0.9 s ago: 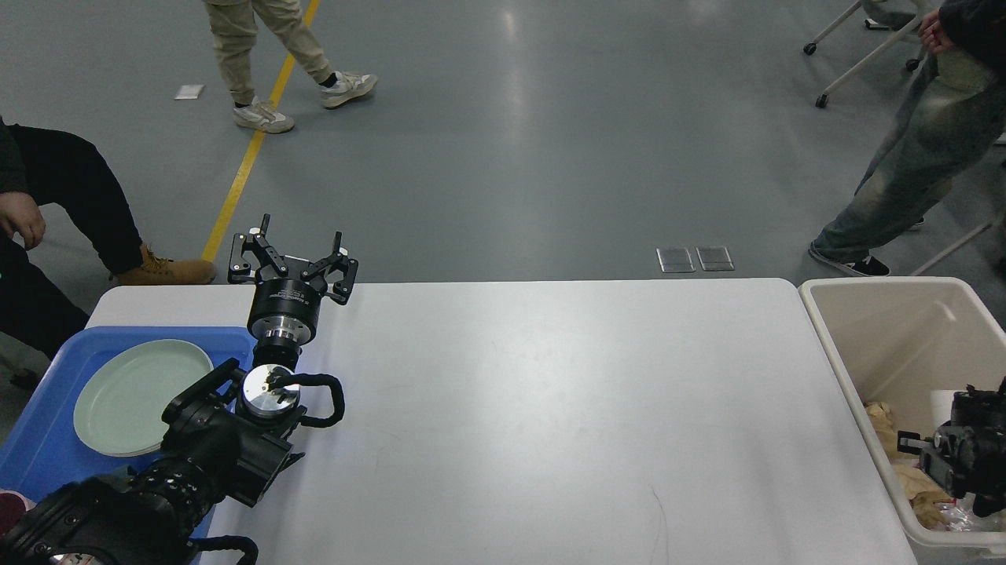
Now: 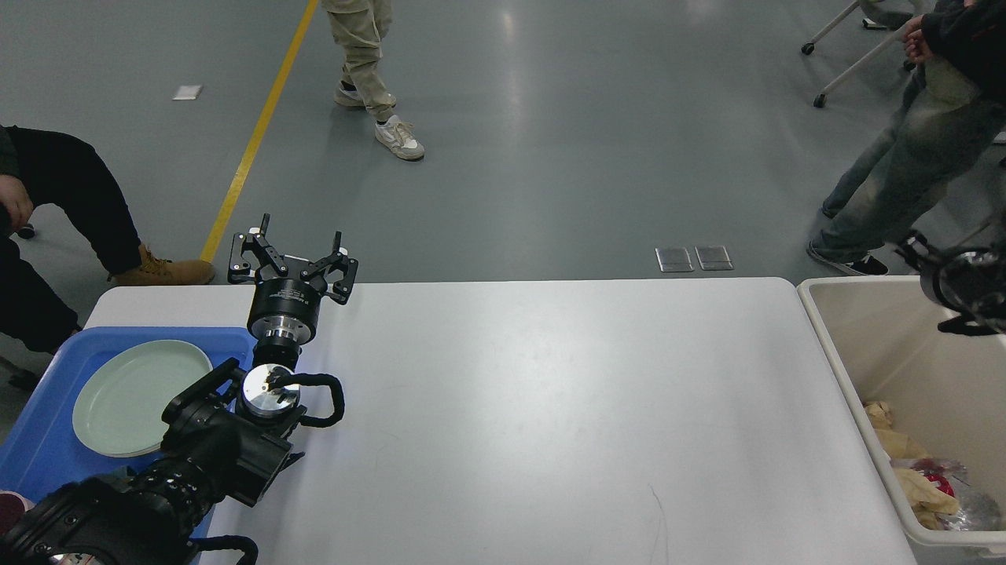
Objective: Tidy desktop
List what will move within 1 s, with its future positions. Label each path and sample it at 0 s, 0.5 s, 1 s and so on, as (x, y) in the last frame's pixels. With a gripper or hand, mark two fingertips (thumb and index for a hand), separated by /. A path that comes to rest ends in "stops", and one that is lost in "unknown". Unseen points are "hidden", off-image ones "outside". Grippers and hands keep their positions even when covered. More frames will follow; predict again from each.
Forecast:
human hand on the left: (5, 220)/(14, 231) (47, 157)/(70, 164) (50, 149)/(77, 155)
human hand on the right: (907, 35)/(910, 56) (910, 24)/(915, 45) (904, 16)/(907, 32)
robot's right gripper: (895, 231)/(944, 277) (772, 144)/(793, 201) (677, 154)/(659, 214)

